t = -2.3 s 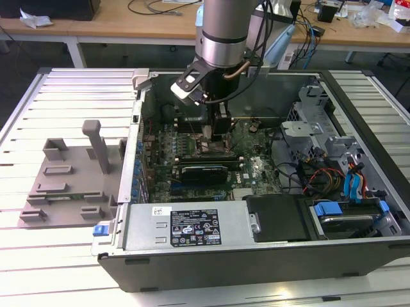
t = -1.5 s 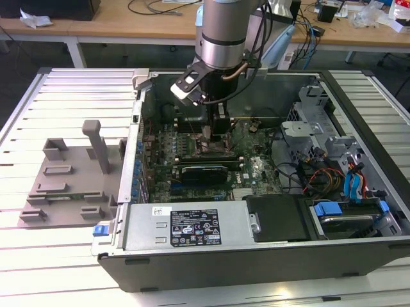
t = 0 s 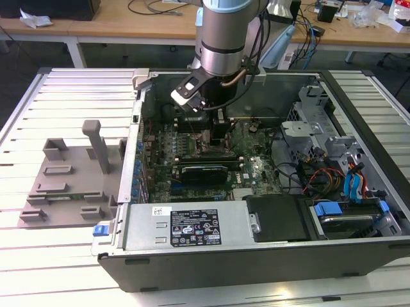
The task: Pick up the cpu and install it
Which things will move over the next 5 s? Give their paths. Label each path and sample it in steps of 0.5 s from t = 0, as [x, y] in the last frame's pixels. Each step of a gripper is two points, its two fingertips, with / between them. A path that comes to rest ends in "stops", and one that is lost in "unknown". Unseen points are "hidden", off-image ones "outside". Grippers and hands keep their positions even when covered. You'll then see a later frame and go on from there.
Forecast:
gripper: [214, 144]/[211, 131] [214, 145]/[211, 132] [213, 146]/[211, 133] [213, 147]/[211, 134] [213, 148]/[210, 135] [212, 150]/[210, 137] [212, 151]/[210, 138] [212, 152]/[210, 139] [212, 152]/[210, 137] [213, 148]/[210, 133] [212, 144]/[211, 138]

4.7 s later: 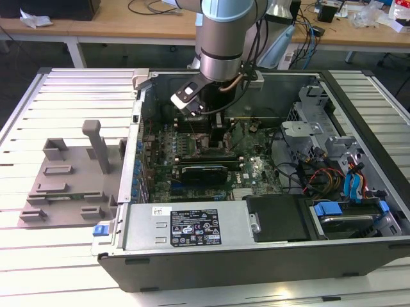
gripper: [213, 146]/[210, 134] [212, 143]/[211, 138] [209, 142]/[209, 142] [209, 144]/[209, 144] [211, 145]/[211, 145] [214, 143]/[214, 143] [214, 136]/[214, 136] [215, 133]/[215, 133] [215, 130]/[215, 130] [216, 127]/[216, 127] [216, 123]/[216, 123]

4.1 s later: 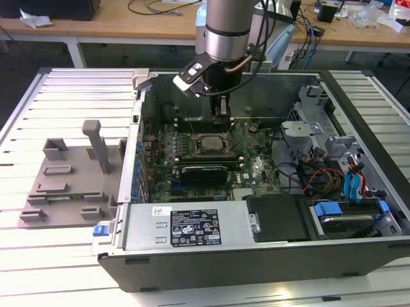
gripper: [215, 129]/[215, 129] [216, 126]/[216, 126] [216, 122]/[216, 122] [216, 120]/[216, 119] [217, 117]/[217, 117] [217, 114]/[217, 114] [218, 111]/[218, 111] [218, 111]/[218, 111] [218, 111]/[218, 111] [219, 111]/[219, 111] [228, 111]/[228, 111]

